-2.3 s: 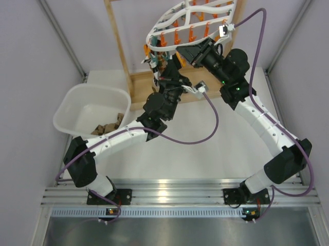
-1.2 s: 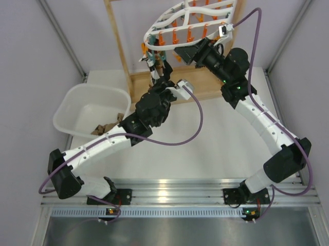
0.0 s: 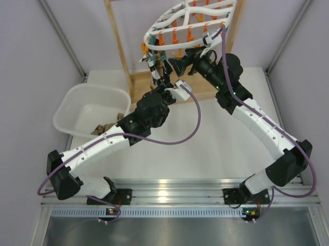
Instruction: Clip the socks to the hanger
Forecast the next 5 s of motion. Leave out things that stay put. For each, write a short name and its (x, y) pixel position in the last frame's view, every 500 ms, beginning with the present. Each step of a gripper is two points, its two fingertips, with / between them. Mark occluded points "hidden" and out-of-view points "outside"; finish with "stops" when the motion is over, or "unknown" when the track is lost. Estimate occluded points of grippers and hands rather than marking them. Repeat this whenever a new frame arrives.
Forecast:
black sock with white stripes: (162, 98) (161, 98) (160, 98) (159, 95) (162, 93) (168, 94) (171, 93) (171, 91) (171, 90) (171, 90) (172, 86)
robot's left gripper: (164, 83)/(164, 83) (163, 82)/(163, 82) (161, 81)/(161, 81) (159, 83)/(159, 83) (163, 78)/(163, 78) (168, 78)/(168, 78) (177, 73)/(177, 73) (177, 73)/(177, 73) (177, 70)/(177, 70) (175, 68)/(175, 68) (176, 64)/(176, 64)
robot's right gripper: (169, 59)/(184, 50) (169, 52)/(185, 45) (173, 48)/(176, 46) (174, 48)/(175, 47) (173, 45)/(174, 45) (175, 42)/(176, 42) stops

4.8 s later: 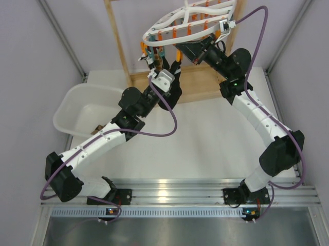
white clip hanger: (189, 21) (189, 21) (190, 21) (189, 21) (187, 22) (185, 27) (186, 24) (187, 25) (191, 25) stops
yellow-orange clip: (179, 54) (179, 53) (179, 53) (179, 53) (175, 54) (174, 60) (174, 57) (173, 60) (175, 61) (180, 60) (179, 63)
robot's left gripper: (176, 68)/(176, 68) (176, 61)/(176, 61) (176, 60)/(176, 60) (176, 58)/(176, 58) (167, 59)/(167, 59) (162, 60)/(162, 60) (162, 60)/(162, 60) (163, 60)/(163, 60) (164, 63)/(165, 63) (159, 56)/(170, 63) (160, 47)/(172, 57)
robot's right gripper: (177, 44)/(177, 43) (177, 43)/(178, 43) (176, 44)/(178, 43) (175, 44)/(180, 41) (174, 58)/(180, 53) (177, 80)/(184, 72) (174, 69)/(180, 61) (168, 75)/(178, 60) (171, 76)/(181, 60) (173, 67)/(183, 48) (173, 63)/(178, 51)

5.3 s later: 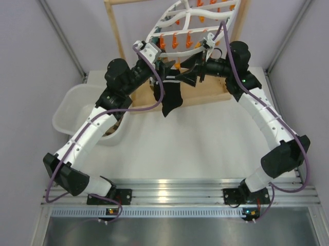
black sock with white stripes: (172, 92) (179, 91) (184, 87) (185, 87) (182, 85) (179, 81) (179, 80) (178, 79) (179, 80) (181, 80) (184, 81)
yellow-orange clip: (178, 64) (179, 64) (181, 63) (181, 61) (180, 60) hidden hidden hidden hidden hidden (184, 54)
robot's left gripper: (163, 50)/(174, 61) (165, 51)/(174, 60) (170, 49)/(178, 58) (176, 48)/(183, 60) (183, 50)/(184, 54) (181, 48)/(183, 52) (181, 48)/(183, 52) (180, 45)/(182, 49) (182, 45)/(184, 50) (185, 45)/(187, 49) (187, 45)/(189, 49)
robot's right gripper: (175, 77)/(179, 66) (179, 82)/(182, 71) (183, 81)/(184, 72) (182, 76)/(185, 68) (182, 72)/(184, 65) (180, 69)/(184, 62) (174, 68)/(180, 50) (173, 63)/(177, 43) (175, 60)/(183, 42) (177, 57)/(188, 41) (180, 56)/(193, 38)

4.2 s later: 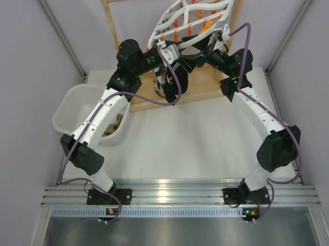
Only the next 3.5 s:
black sock with white stripes: (178, 79) (182, 80) (186, 81) (186, 81) (185, 81) (178, 81) (164, 87) (163, 88)
white clip hanger: (190, 19) (191, 19) (192, 19) (192, 19) (192, 19) (187, 21) (183, 23) (181, 24)
yellow-orange clip: hidden hidden (184, 54) (184, 54) (184, 54) (173, 56) (162, 59) (160, 60)
robot's left gripper: (183, 43)/(185, 47) (186, 46)/(188, 50) (187, 45)/(189, 49) (187, 44)/(189, 48) (186, 44)/(188, 48) (176, 48)/(178, 52) (141, 47)/(159, 60) (122, 99)/(139, 102)
robot's right gripper: (174, 55)/(183, 39) (179, 59)/(191, 42) (180, 59)/(193, 40) (188, 60)/(199, 40) (192, 74)/(200, 54) (196, 78)/(206, 62) (197, 78)/(209, 66) (204, 95)/(217, 87)

